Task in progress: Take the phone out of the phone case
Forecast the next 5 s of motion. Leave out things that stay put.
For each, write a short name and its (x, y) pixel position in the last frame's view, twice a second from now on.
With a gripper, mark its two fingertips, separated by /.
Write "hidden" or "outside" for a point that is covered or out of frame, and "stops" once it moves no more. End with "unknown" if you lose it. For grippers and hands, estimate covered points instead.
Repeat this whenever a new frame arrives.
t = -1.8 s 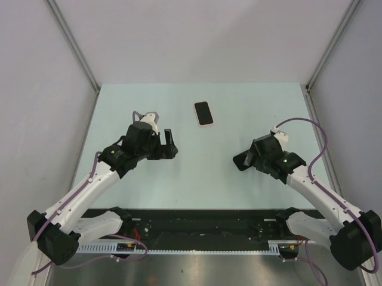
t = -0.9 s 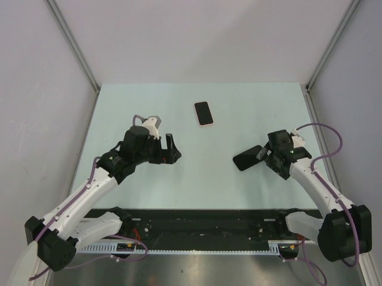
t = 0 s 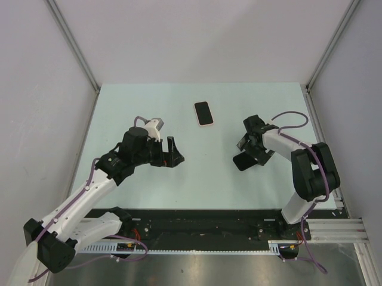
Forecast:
white phone with black screen: (249, 158) (248, 158) (243, 157) (229, 163) (215, 176) (213, 179) (212, 179) (211, 179) (210, 166) (210, 153) (210, 148)
black phone case: (249, 158) (248, 158) (243, 157) (229, 163) (215, 176) (213, 179) (212, 179) (211, 179) (210, 166) (210, 153) (210, 148)
robot's left gripper: (165, 156)/(183, 158) (165, 157)/(183, 159) (166, 159)/(183, 161) (174, 163)/(191, 162) (176, 160)/(189, 152) (193, 174)/(204, 165) (200, 177)/(209, 169) (209, 176)/(213, 172) (213, 168)/(214, 167) (210, 150)/(210, 149) (209, 143)/(210, 142)
robot's right gripper: (243, 150)/(258, 162) (242, 152)/(257, 163) (237, 153)/(252, 160) (221, 161)/(237, 163) (208, 177)/(224, 175) (204, 181)/(220, 179) (203, 181)/(218, 179) (202, 181)/(217, 179) (205, 176)/(221, 173) (221, 164)/(230, 166) (218, 161)/(221, 163)

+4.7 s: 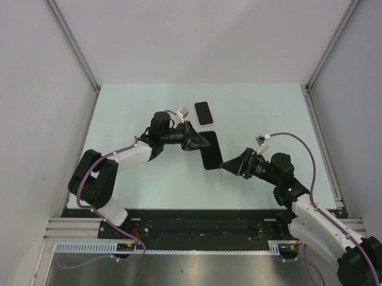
white phone with black screen: (210, 150) (210, 146) (210, 142) (208, 143) (207, 142) (204, 141) (202, 139) (201, 138) (199, 137) (196, 130) (191, 123)
black phone case: (210, 150) (210, 146) (210, 142) (208, 143) (207, 142) (204, 141) (202, 139) (201, 138) (199, 137) (196, 130) (191, 123)
robot's left gripper: (209, 145)/(210, 145) (210, 140)/(210, 139) (209, 136)/(210, 135) (209, 137)/(211, 131) (211, 134)/(211, 133) (209, 132)/(209, 131) (206, 129)/(206, 128) (204, 129)/(204, 128) (203, 127)/(203, 126) (202, 121)/(201, 120) (195, 110)/(194, 109)
robot's right gripper: (220, 164)/(227, 166) (215, 156)/(216, 158) (210, 154)/(210, 154) (208, 155)/(208, 156) (206, 155)/(206, 156) (214, 154)/(217, 159) (220, 153)/(224, 155) (214, 153)/(215, 154) (210, 148)/(210, 148) (208, 142)/(207, 143) (205, 133)/(203, 134)

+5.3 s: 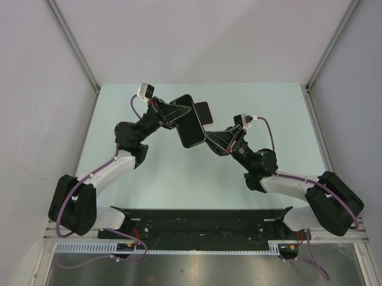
white phone with black screen: (188, 121) (185, 120) (180, 121) (180, 124) (178, 130) (176, 133) (191, 137) (191, 135) (191, 135) (190, 134) (189, 133)
black phone case: (188, 121) (185, 120) (180, 121) (180, 124) (178, 130) (176, 133) (191, 137) (191, 135) (191, 135) (190, 134) (189, 133)
robot's left gripper: (192, 108)/(191, 107) (189, 107)/(188, 106) (187, 106)/(186, 105) (187, 107)/(186, 106) (193, 114)/(191, 113) (183, 113)/(181, 113) (200, 122)/(199, 121) (200, 121)/(199, 120) (200, 121)/(199, 120) (199, 120)/(198, 119) (197, 119)/(196, 118)
robot's right gripper: (203, 132)/(201, 133) (199, 131)/(198, 132) (193, 134)/(192, 134) (190, 137)/(189, 137) (199, 145)/(199, 145) (208, 148)/(213, 150) (212, 139)/(221, 139) (209, 149)/(222, 147) (205, 150)/(218, 148) (204, 149)/(218, 147) (201, 147)/(217, 146)

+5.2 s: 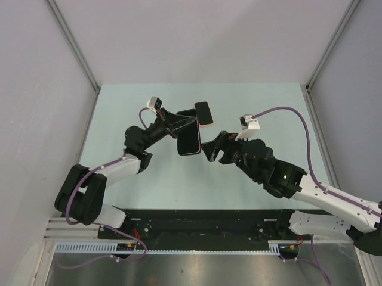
white phone with black screen: (188, 132) (188, 132) (187, 132) (187, 132) (187, 132) (187, 130) (186, 128) (192, 130) (215, 139) (245, 158) (241, 164)
black phone case: (188, 132) (188, 132) (187, 132) (187, 132) (187, 132) (187, 130) (186, 128) (192, 130) (216, 139) (245, 158) (243, 164)
robot's left gripper: (197, 119)/(196, 118) (196, 119)/(195, 118) (195, 119)/(194, 118) (195, 118)/(194, 117) (197, 118)/(196, 117) (193, 113)/(192, 112) (192, 113)/(191, 112) (201, 122)/(194, 114) (207, 137)/(205, 126) (200, 138)/(205, 129) (197, 145)/(204, 136)
robot's right gripper: (201, 145)/(217, 144) (200, 144)/(217, 144) (200, 144)/(217, 145) (197, 146)/(213, 147) (192, 147)/(199, 148) (185, 140)/(190, 141) (186, 139)/(186, 139) (191, 142)/(192, 142) (222, 145)/(223, 145) (246, 167)/(248, 167) (242, 172)/(244, 173)

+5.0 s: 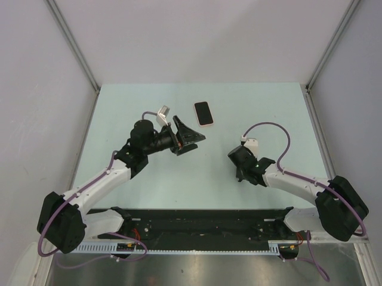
white phone with black screen: (241, 164) (238, 163) (238, 163) (238, 163) (236, 164) (229, 159) (204, 137) (178, 114) (158, 121) (152, 130) (152, 131)
black phone case: (242, 164) (242, 164) (242, 164) (242, 164) (242, 164) (246, 164) (266, 161) (287, 159) (289, 170) stops
robot's left gripper: (197, 145)/(204, 136) (200, 149)/(208, 140) (211, 162)/(221, 155) (228, 160)/(240, 155) (226, 168)/(238, 166) (236, 166)/(237, 166) (224, 146)/(224, 146) (181, 116)/(181, 116) (161, 124)/(161, 124) (146, 136)/(155, 126) (141, 124)/(155, 115)
robot's right gripper: (241, 172)/(245, 173) (242, 170)/(244, 171) (242, 171)/(244, 171) (242, 171)/(243, 171) (241, 170)/(243, 171) (241, 170)/(242, 171) (244, 169)/(245, 169) (278, 158)/(281, 161) (287, 159)/(299, 175) (274, 157)/(288, 171) (240, 152)/(259, 158)

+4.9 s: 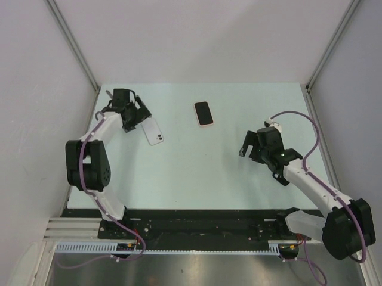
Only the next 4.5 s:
phone in pink case: (204, 113) (204, 113) (204, 113) (204, 114) (202, 117) (200, 131) (203, 148) (207, 162) (213, 155) (206, 155)
robot's left gripper: (136, 128)/(150, 117) (184, 121)/(200, 118) (196, 118)/(212, 116) (196, 121)/(213, 120) (197, 122)/(211, 121) (192, 144)/(206, 144) (196, 170)/(210, 170) (199, 172)/(213, 172) (192, 159)/(203, 155) (201, 156)/(202, 151)
robot's right gripper: (242, 151)/(261, 157) (244, 154)/(263, 160) (245, 159)/(264, 165) (241, 161)/(260, 167) (239, 162)/(258, 168) (240, 161)/(258, 167) (225, 157)/(238, 166) (210, 160)/(211, 161) (215, 153)/(215, 153) (208, 151)/(209, 151)

